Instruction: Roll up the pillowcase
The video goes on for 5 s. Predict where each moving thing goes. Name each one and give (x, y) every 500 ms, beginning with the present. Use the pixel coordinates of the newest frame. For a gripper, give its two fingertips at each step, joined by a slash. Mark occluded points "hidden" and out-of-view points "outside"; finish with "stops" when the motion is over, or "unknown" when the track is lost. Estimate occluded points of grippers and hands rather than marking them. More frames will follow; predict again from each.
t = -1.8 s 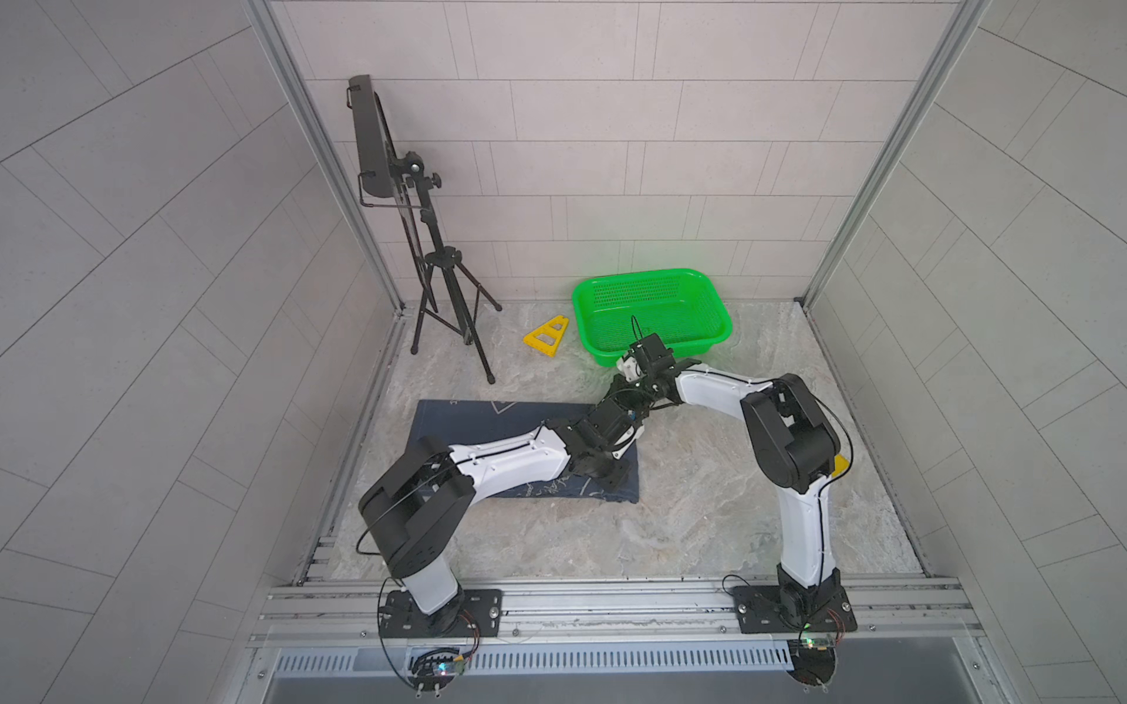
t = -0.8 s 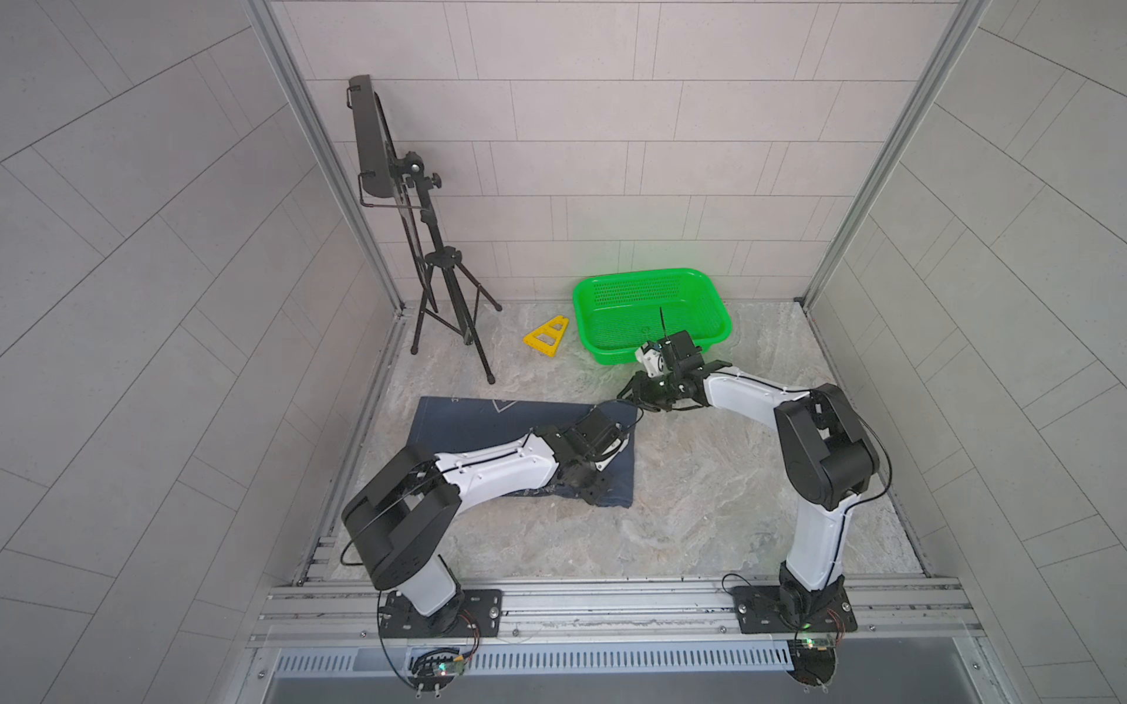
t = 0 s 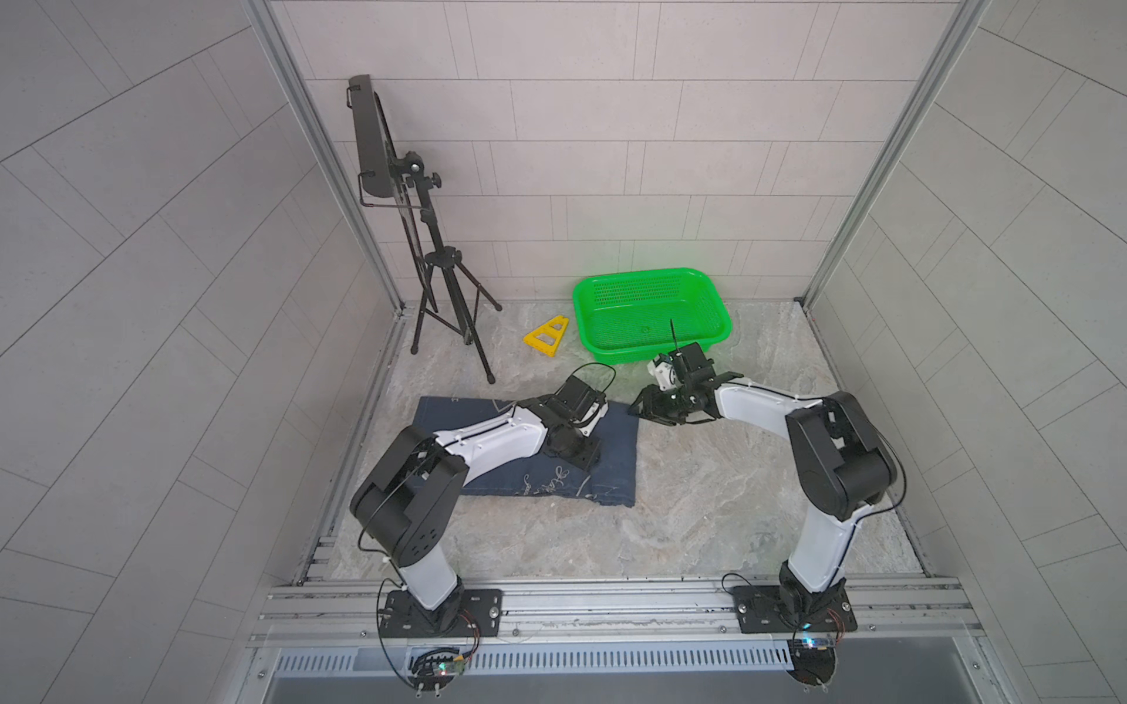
dark blue pillowcase: (523, 449) (525, 449) (521, 445) (518, 442) (515, 439) (517, 438) (534, 438) (572, 438) (567, 436) (555, 436) (550, 436)
left gripper: (590, 468)/(600, 454) (595, 459)/(606, 445) (592, 454)/(602, 440) (588, 449)/(599, 434) (586, 445)/(597, 431) (586, 443)/(597, 429) (586, 433)/(595, 417) (585, 442)/(595, 426) (579, 458)/(590, 442) stops
right gripper: (636, 417)/(629, 407) (648, 452)/(637, 438) (641, 449)/(630, 436) (633, 446)/(623, 433) (626, 441)/(616, 430) (624, 436)/(615, 428) (637, 435)/(632, 428) (673, 431)/(669, 424) (643, 424)/(639, 417) (615, 421)/(611, 414) (598, 418)/(593, 409)

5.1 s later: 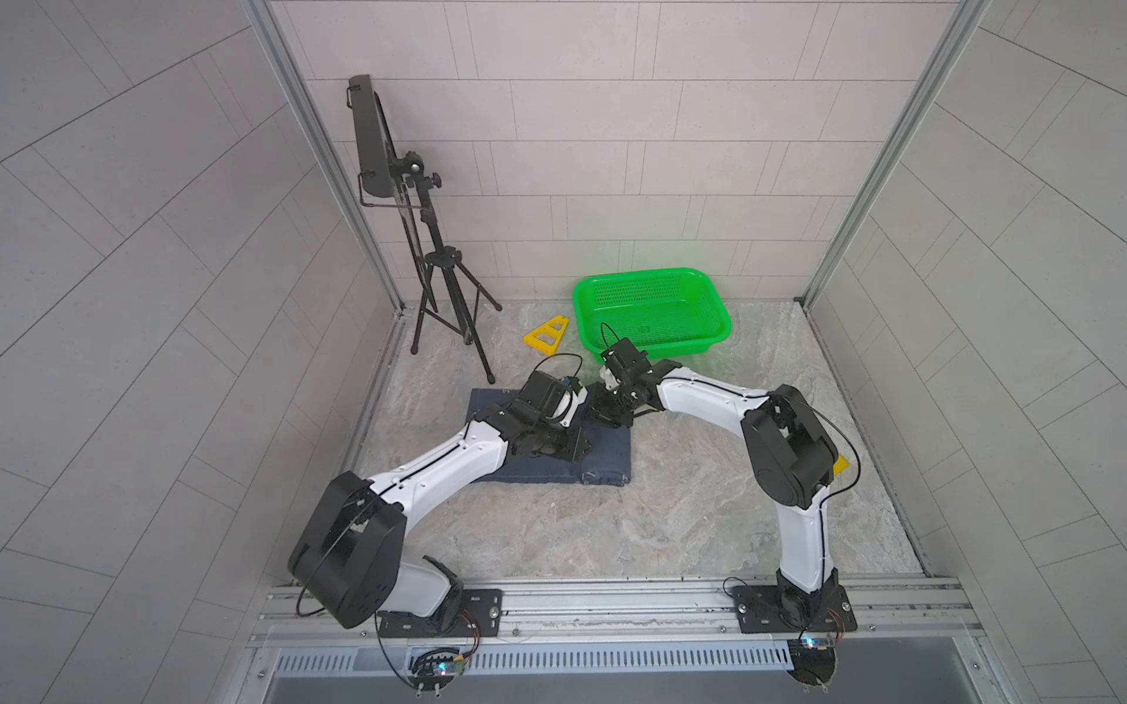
dark blue pillowcase: (549, 436) (549, 436) (550, 435) (551, 433) (552, 433) (554, 433) (558, 432) (591, 433) (593, 432) (584, 431) (576, 431)
left gripper: (578, 461)/(588, 445) (597, 473)/(608, 459) (593, 477)/(604, 463) (589, 481)/(601, 467) (592, 470)/(604, 456) (597, 454)/(608, 440) (601, 439)/(612, 425) (587, 451)/(597, 435) (572, 460)/(582, 444) stops
right gripper: (595, 417)/(590, 408) (604, 400)/(597, 387) (614, 400)/(608, 389) (625, 401)/(619, 390) (629, 413)/(622, 402) (631, 427)/(623, 416) (636, 434)/(628, 425) (662, 421)/(658, 414) (646, 415)/(643, 408) (619, 411)/(615, 403) (602, 404)/(597, 395)

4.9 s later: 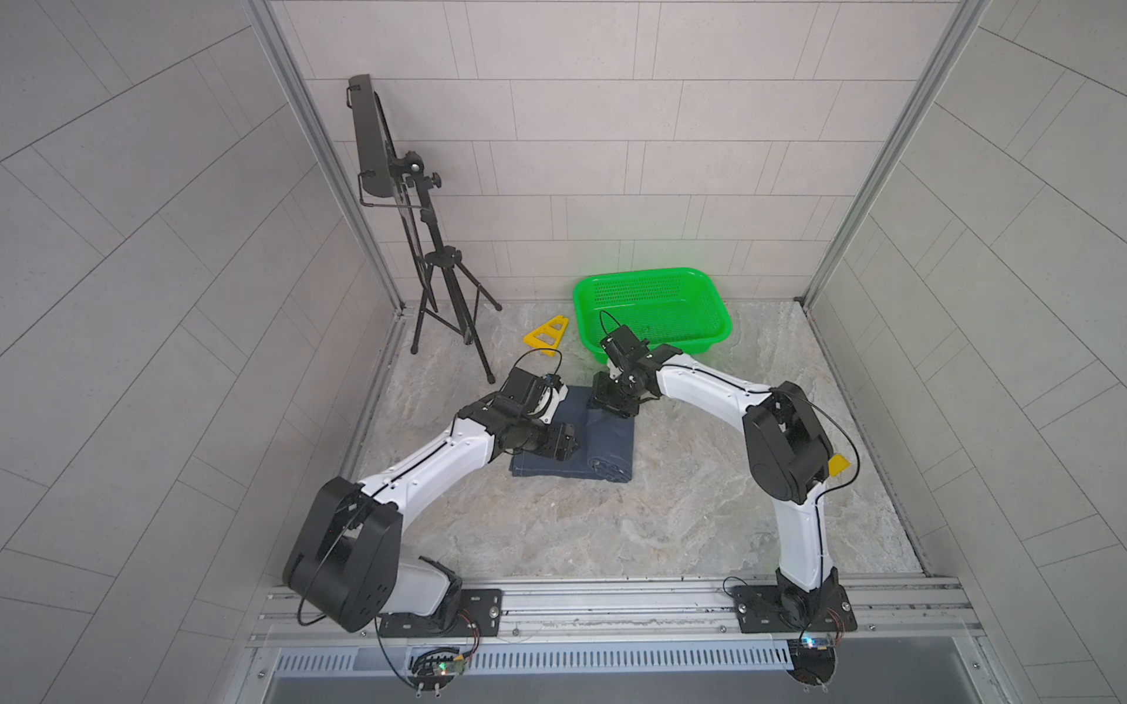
dark blue pillowcase: (576, 431) (576, 431) (575, 431) (574, 431) (574, 431) (574, 431) (576, 431) (583, 433) (614, 435) (625, 440) (629, 441)
left gripper: (567, 459)/(576, 442) (599, 459)/(609, 442) (593, 476)/(606, 461) (585, 485)/(598, 471) (587, 468)/(599, 453) (588, 453)/(600, 437) (588, 449)/(598, 433) (586, 449)/(597, 433) (585, 450)/(595, 432) (577, 458)/(586, 438) (586, 453)/(595, 434)
right gripper: (597, 408)/(592, 400) (623, 387)/(616, 375) (612, 389)/(606, 377) (610, 390)/(604, 378) (627, 397)/(620, 383) (633, 413)/(624, 398) (628, 429)/(616, 416) (630, 428)/(622, 421) (647, 421)/(643, 414) (643, 422)/(639, 414) (654, 428)/(648, 418)

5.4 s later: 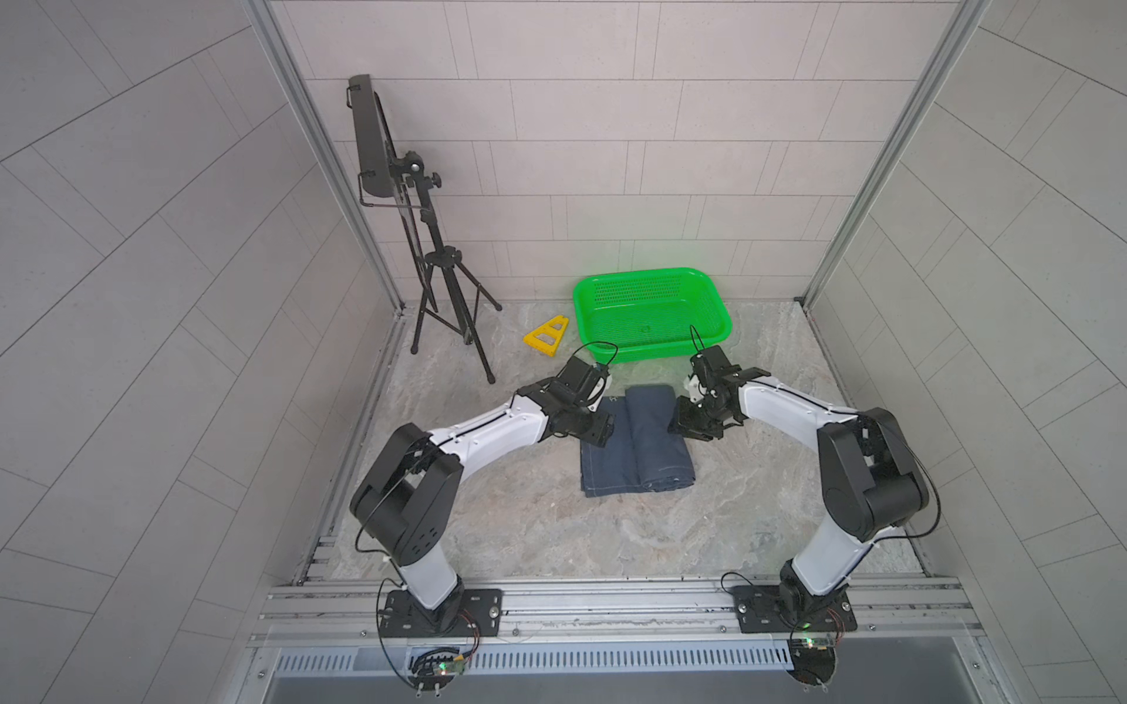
left gripper: (602, 445)/(613, 428) (634, 447)/(643, 433) (645, 442)/(655, 429) (656, 441)/(667, 428) (657, 438)/(668, 424) (646, 436)/(656, 421) (608, 440)/(618, 422) (581, 446)/(589, 428) (568, 455)/(577, 437) (583, 461)/(592, 445) (609, 467)/(619, 452)
right gripper: (674, 433)/(667, 422) (687, 433)/(674, 419) (683, 431)/(671, 417) (688, 433)/(677, 423) (687, 431)/(678, 423) (683, 430)/(676, 423) (673, 431)/(667, 424) (645, 438)/(639, 431) (622, 444)/(612, 436) (621, 438)/(611, 430) (630, 426)/(621, 417)

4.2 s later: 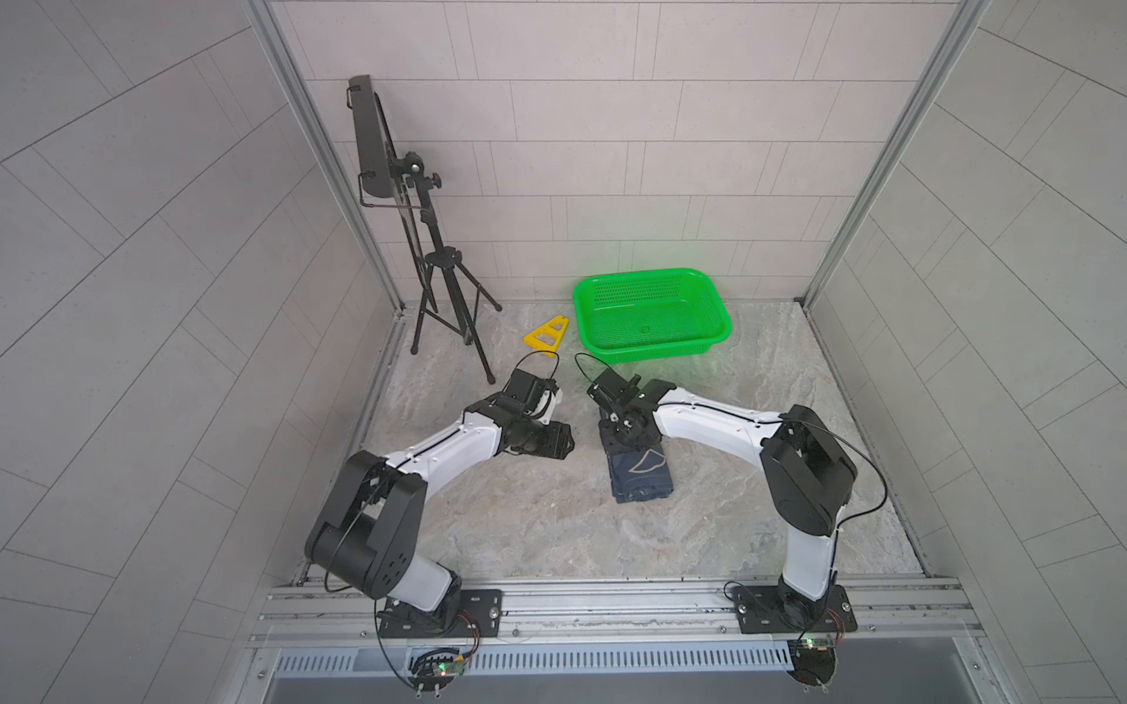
dark blue pillowcase: (636, 452) (636, 452) (636, 452) (634, 453) (626, 456) (622, 456) (621, 455) (619, 453) (623, 425) (629, 369) (632, 308)
left gripper: (565, 458)/(574, 440) (592, 463)/(601, 447) (618, 469)/(628, 454) (637, 477)/(648, 463) (626, 491)/(638, 476) (616, 480)/(628, 464) (611, 443)/(620, 428) (609, 427)/(618, 413) (605, 412)/(614, 396) (590, 397)/(599, 377) (571, 392)/(575, 368)
right gripper: (615, 445)/(604, 438) (624, 434)/(614, 426) (633, 423)/(624, 413) (639, 414)/(630, 403) (632, 413)/(625, 400) (658, 420)/(646, 405) (652, 446)/(637, 430) (640, 447)/(627, 434) (639, 416)/(629, 408) (644, 364)/(637, 357) (647, 312)/(642, 303)

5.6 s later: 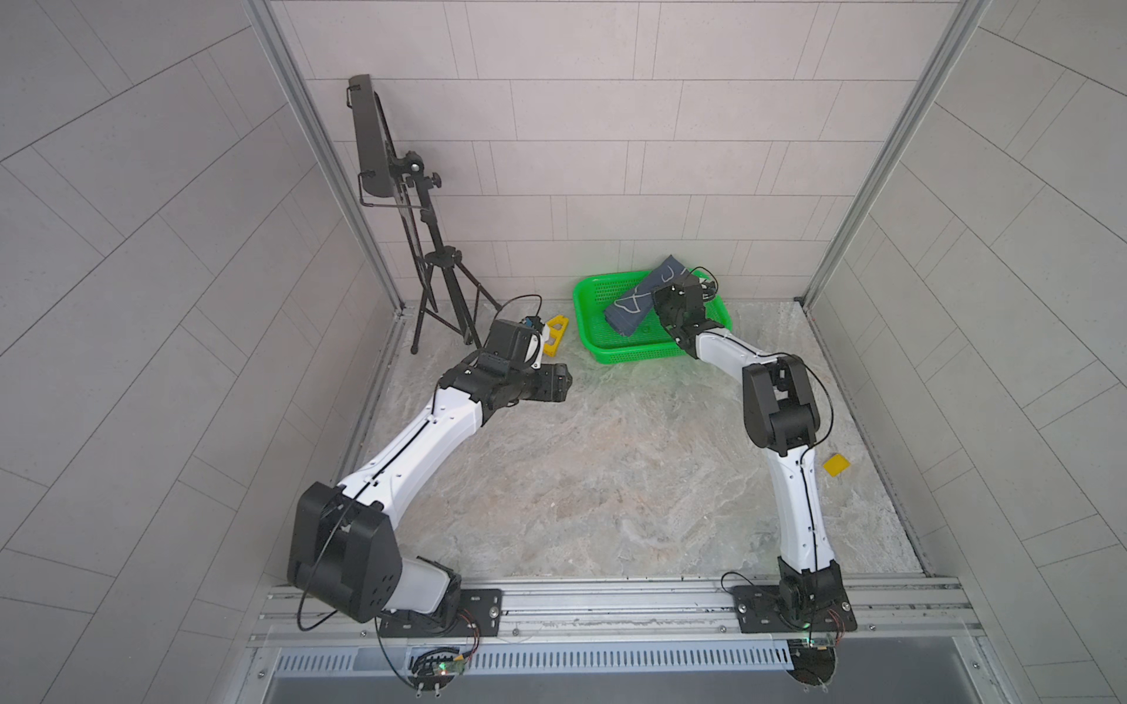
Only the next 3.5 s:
dark blue pillowcase: (648, 296) (653, 320) (655, 326) stops
left gripper: (565, 400)/(570, 375) (567, 403)/(574, 380) (569, 407)/(576, 384) (546, 401)/(553, 378) (500, 420)/(500, 395) (484, 424)/(482, 399) (484, 418)/(482, 393) (484, 414)/(481, 389)
right gripper: (659, 304)/(653, 296) (660, 320)/(655, 310) (660, 319)/(653, 306) (681, 323)/(673, 311) (718, 395)/(722, 373) (733, 411)/(739, 385) stops

